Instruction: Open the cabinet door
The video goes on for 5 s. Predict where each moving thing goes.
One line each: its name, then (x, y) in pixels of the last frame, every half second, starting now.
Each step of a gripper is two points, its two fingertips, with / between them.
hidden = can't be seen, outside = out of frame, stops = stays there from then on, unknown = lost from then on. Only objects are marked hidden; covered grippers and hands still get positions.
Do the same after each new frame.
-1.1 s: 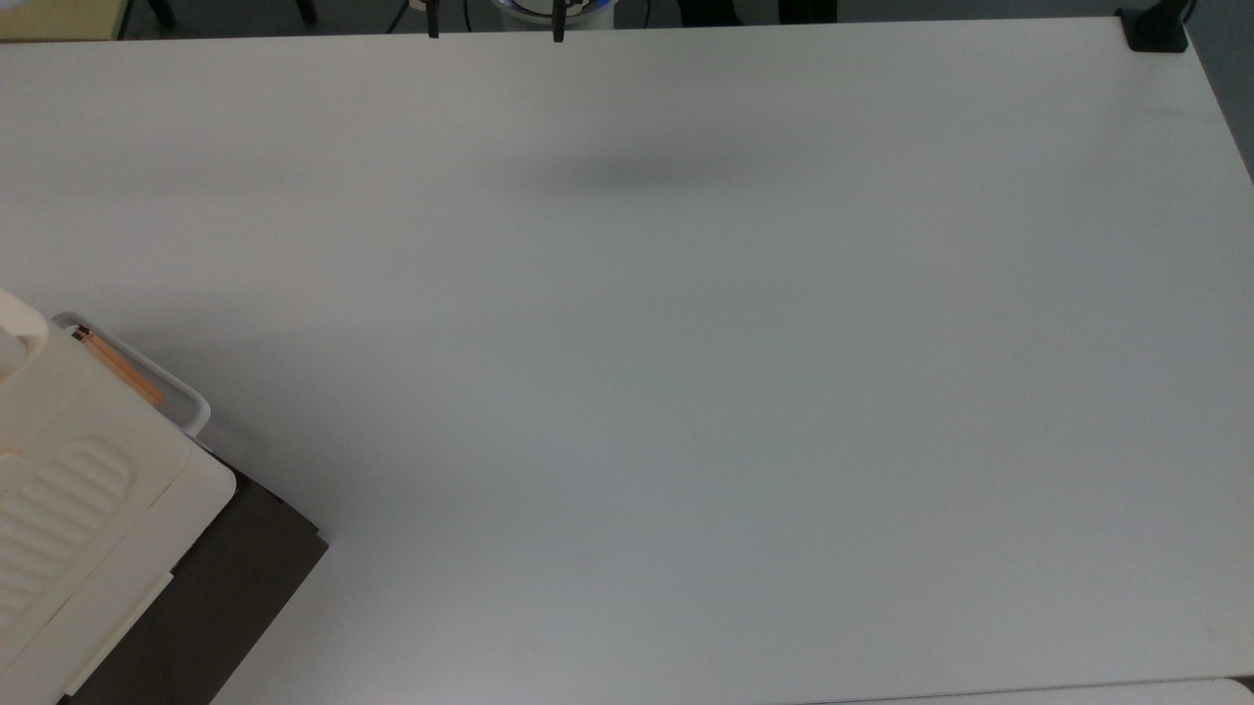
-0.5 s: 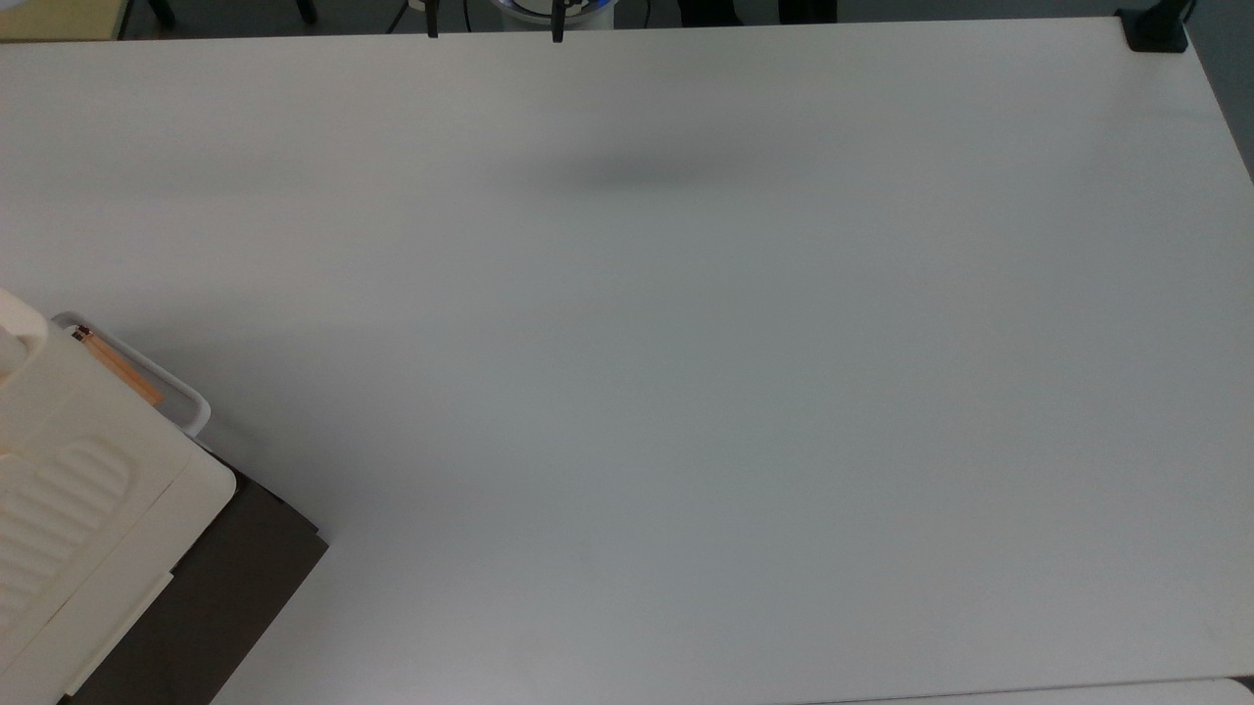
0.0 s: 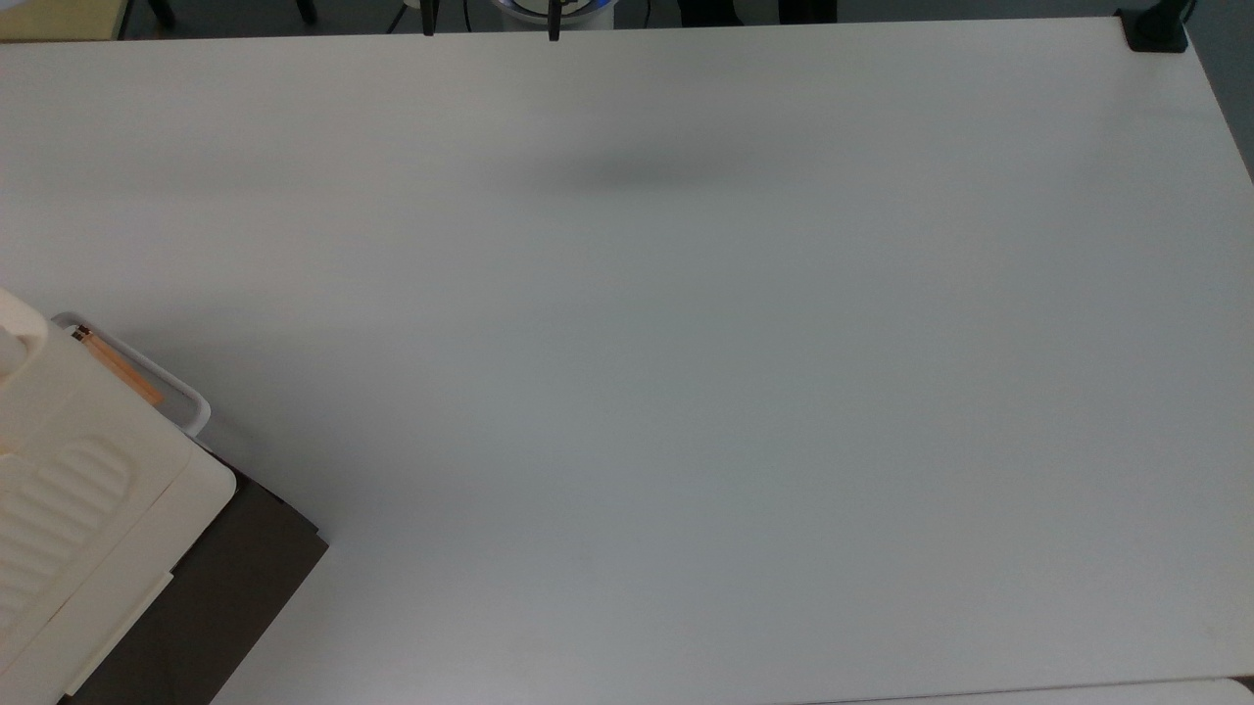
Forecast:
cream cabinet door with orange handle: (23, 313) (23, 313) (23, 313) (23, 313) (23, 313) (23, 313) (33, 298) (52, 254) (59, 230) (60, 224) (61, 181)
gripper: (437, 35)/(551, 39) (342, 82)/(464, 101) (176, 216)/(288, 268) (105, 308)/(206, 366) (90, 357)/(144, 391) (106, 374)/(122, 384) (129, 353)/(146, 364) (208, 269)/(265, 303) (185, 125)/(289, 169) (84, 153)/(210, 199) (114, 220)/(239, 265)

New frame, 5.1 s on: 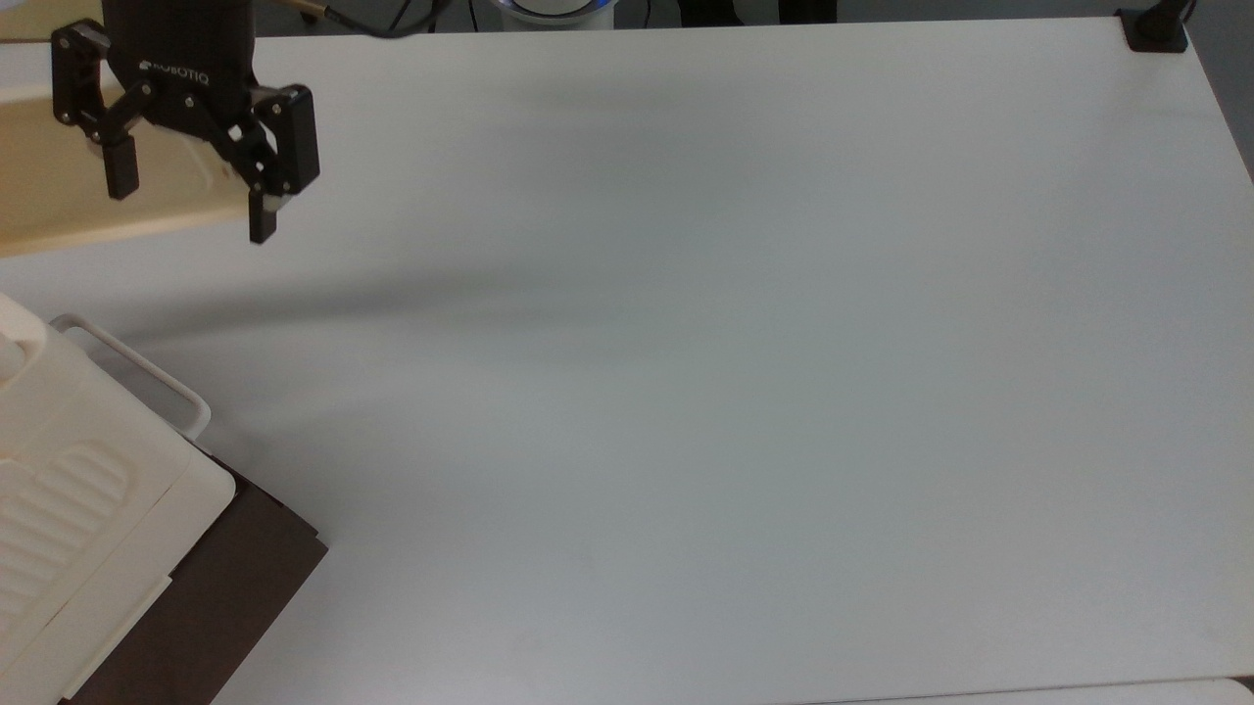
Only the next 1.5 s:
cream cabinet door with orange handle: (61, 166) (30, 88) (9, 51) (2, 39)
gripper: (128, 201)/(254, 242) (152, 130)/(278, 158) (312, 94)/(430, 105) (401, 39)/(515, 48)

